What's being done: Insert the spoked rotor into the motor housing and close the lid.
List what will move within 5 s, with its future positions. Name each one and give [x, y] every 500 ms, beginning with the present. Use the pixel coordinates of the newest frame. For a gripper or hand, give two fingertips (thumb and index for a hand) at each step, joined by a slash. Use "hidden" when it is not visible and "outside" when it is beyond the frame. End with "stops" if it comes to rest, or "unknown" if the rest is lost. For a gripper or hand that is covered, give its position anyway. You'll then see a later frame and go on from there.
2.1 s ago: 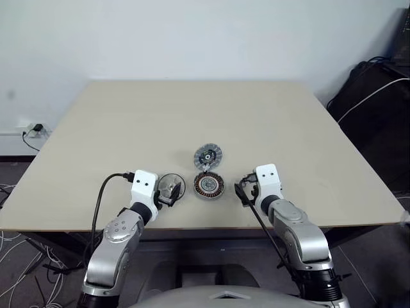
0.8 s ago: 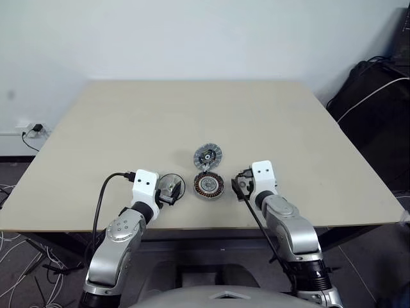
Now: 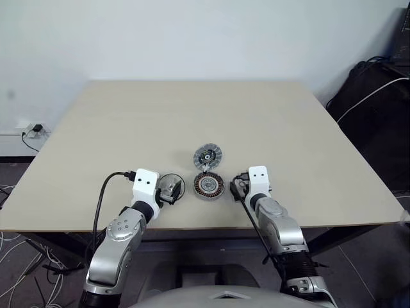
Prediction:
small metal gear: [243, 184] [242, 184] [225, 169] [208, 182] stops
right gripper: [231, 183]/[249, 180] [238, 184]/[245, 182] [221, 170]/[229, 167] [204, 182]/[212, 179] [204, 184]/[212, 181] [206, 182]/[214, 179] [207, 180]/[215, 176] [204, 184]/[212, 181] stops

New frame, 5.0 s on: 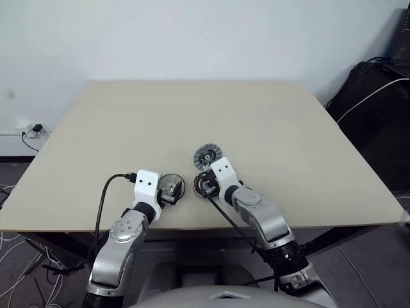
left gripper: [160, 180]/[182, 182] [160, 180]/[182, 182] [160, 180]/[182, 182] [160, 180]/[182, 182] [160, 180]/[183, 182] [156, 178]/[178, 178] [152, 176]/[175, 176] [152, 176]/[176, 176] [151, 176]/[174, 176] [141, 175]/[165, 173] [136, 184]/[160, 178]
right gripper: [202, 183]/[210, 180] [203, 184]/[210, 181] [201, 186]/[209, 183] [200, 185]/[208, 182] [202, 182]/[209, 179] [203, 183]/[210, 180] [204, 182]/[211, 179] [206, 180]/[213, 176] [204, 183]/[211, 179] [210, 170]/[217, 166] [212, 174]/[218, 170]

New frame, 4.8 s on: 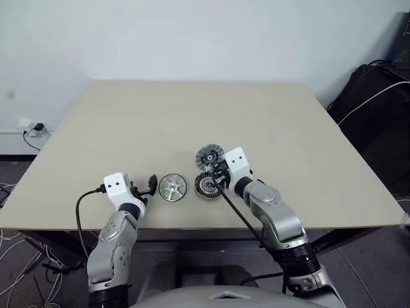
silver spoked rotor: [172, 187] [172, 187] [172, 187] [172, 186] [174, 184] [174, 183] [179, 166] [211, 173] [213, 181] stops
left gripper: [129, 179]/[155, 174] [147, 191]/[167, 184] [158, 194]/[173, 185] [163, 187]/[172, 180] [167, 181]/[170, 176] [166, 183]/[169, 179] [172, 168]/[175, 163] [203, 174]/[207, 169] [206, 182]/[210, 178] [205, 180]/[208, 176] [206, 182]/[212, 172]
right gripper: [212, 174]/[218, 170] [212, 174]/[218, 170] [212, 174]/[218, 170] [212, 174]/[218, 170] [212, 174]/[218, 170] [212, 174]/[218, 170] [220, 169]/[226, 165] [230, 185]/[236, 182] [232, 194]/[237, 192] stops

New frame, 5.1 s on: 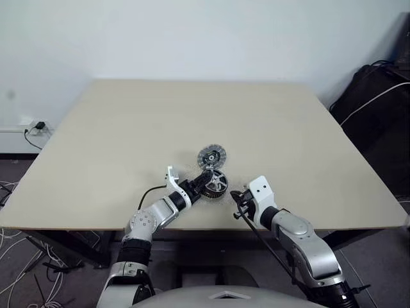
round gray motor lid: [211, 157] [212, 157] [211, 157] [211, 157] [212, 157] [213, 158] [214, 158] [215, 158] [227, 159] [237, 166] [241, 170]
left gripper: [206, 183]/[213, 171] [193, 181]/[201, 171] [169, 166]/[178, 167] [174, 180]/[180, 178] [178, 180]/[183, 178] [181, 177]/[185, 175] [180, 178]/[184, 176] [177, 177]/[182, 175] [177, 178]/[182, 176] [178, 180]/[182, 178] [179, 182]/[182, 180]
right gripper: [230, 192]/[235, 191] [225, 191]/[231, 189] [215, 170]/[220, 167] [210, 180]/[216, 178] [213, 183]/[218, 180] [223, 186]/[224, 180] [216, 192]/[216, 178] [216, 198]/[212, 174] [217, 197]/[217, 171] [211, 193]/[223, 173] [204, 185]/[226, 176]

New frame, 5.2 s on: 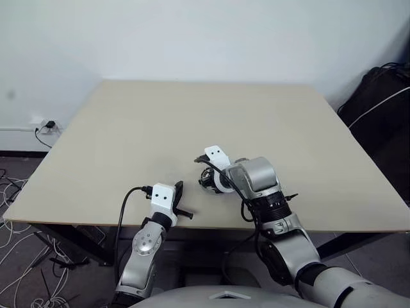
silver spoked rotor: [214, 180] [211, 179] [210, 180] [211, 180] [214, 181] [218, 182] [219, 182] [220, 182] [220, 182] [222, 187] [222, 195]
motor housing with copper coils: [214, 182] [211, 181] [210, 181] [211, 181] [214, 182] [218, 184] [219, 184] [220, 184] [220, 184] [222, 189] [221, 197]
round gray motor lid: [243, 172] [239, 172] [238, 172] hidden hidden [235, 159] [235, 159] [236, 160] [237, 161] [242, 168] [248, 182]
right gripper: [201, 182]/[227, 178] [191, 176]/[215, 168] [185, 158]/[203, 148] [192, 149]/[207, 138] [194, 161]/[208, 148] [196, 173]/[209, 158] [210, 192]/[218, 173] [219, 199]/[221, 176] [219, 197]/[221, 172] [218, 199]/[226, 175] [210, 204]/[230, 186]
human hand: outside outside [329, 239]/[326, 226] [225, 183]/[222, 171] outside outside outside outside outside outside outside

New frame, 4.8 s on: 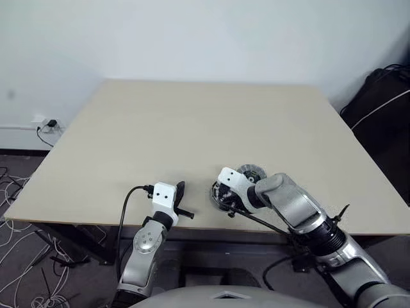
silver spoked rotor: [226, 193] [218, 191] [212, 186] [213, 185] [210, 185] [209, 185] hidden hidden hidden hidden hidden
motor housing with copper coils: [225, 195] [217, 193] [212, 187] stops
round gray motor lid: [251, 178] [245, 181] [239, 179] [240, 179] [237, 178] [216, 179] [210, 186] stops
right gripper: [217, 204]/[233, 183] [205, 199]/[228, 184] [195, 190]/[224, 182] [230, 137]/[248, 129] [235, 189]/[249, 176] [217, 184]/[230, 171] [202, 187]/[216, 176] [206, 187]/[217, 178] [205, 180]/[214, 173] [202, 190]/[211, 169] [203, 191]/[211, 173]

